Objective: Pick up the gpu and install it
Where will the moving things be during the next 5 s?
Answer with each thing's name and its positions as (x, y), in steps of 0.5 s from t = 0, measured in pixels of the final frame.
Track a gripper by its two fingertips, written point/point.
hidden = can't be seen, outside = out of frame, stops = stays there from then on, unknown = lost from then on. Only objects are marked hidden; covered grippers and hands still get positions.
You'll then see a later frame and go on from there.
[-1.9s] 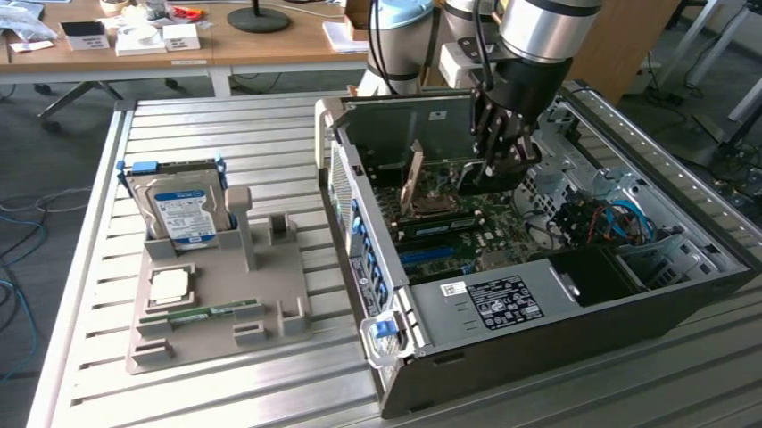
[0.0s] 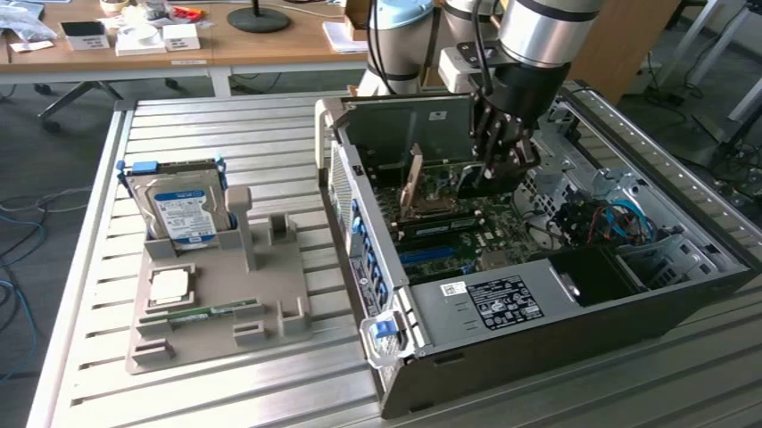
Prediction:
graphics card with metal bracket: (461, 184) (460, 188) (459, 193) (458, 197) (457, 201) (456, 203) stops
gripper: (479, 169)/(484, 178) (478, 171)/(484, 180) (476, 174)/(481, 184) (474, 178)/(480, 188) (473, 183)/(479, 193) (472, 186)/(478, 196) stops

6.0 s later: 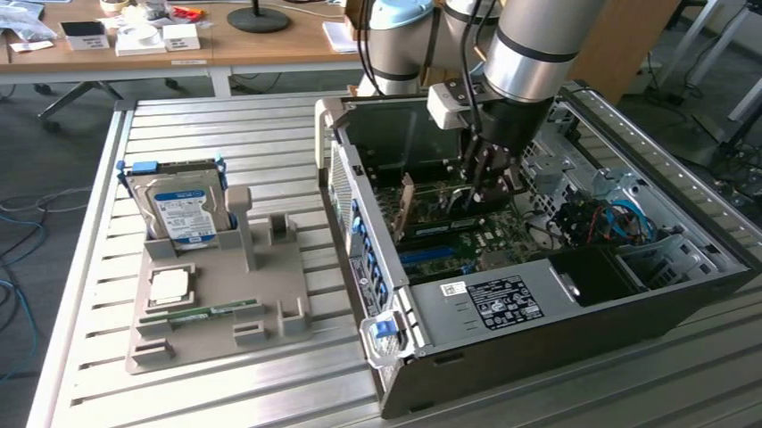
graphics card with metal bracket: (451, 208) (451, 208) (451, 208) (450, 208) (449, 209) (447, 209) (446, 209) (444, 211) (442, 215) (440, 220) (438, 224)
gripper: (468, 191)/(474, 201) (468, 191)/(474, 201) (468, 191)/(474, 201) (466, 191)/(472, 201) (466, 191)/(471, 201) (465, 191)/(471, 201) (464, 192)/(469, 202) (463, 194)/(469, 204) (461, 198)/(467, 208) (459, 203)/(464, 213) (457, 207)/(462, 217)

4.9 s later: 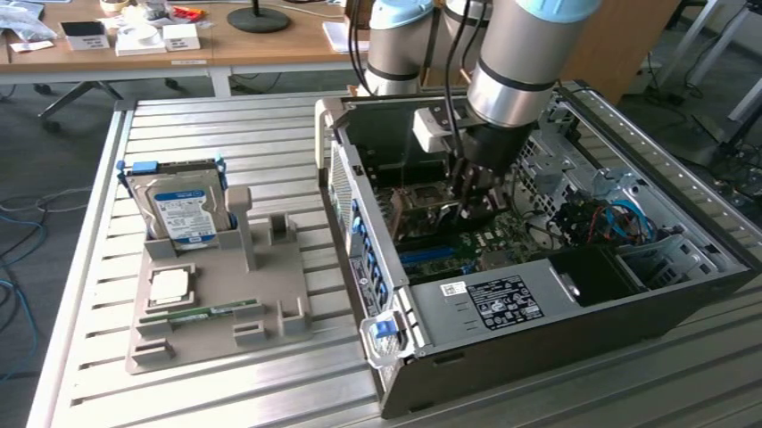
graphics card with metal bracket: (438, 224) (438, 226) (438, 227) (437, 227) (435, 230) (434, 232) (433, 233) (431, 234) stops
gripper: (457, 206)/(462, 216) (457, 209)/(462, 219) (457, 211)/(462, 221) (455, 211)/(460, 221) (454, 214)/(459, 224) (452, 217)/(457, 227) (451, 217)/(456, 227) (450, 219)/(455, 229) stops

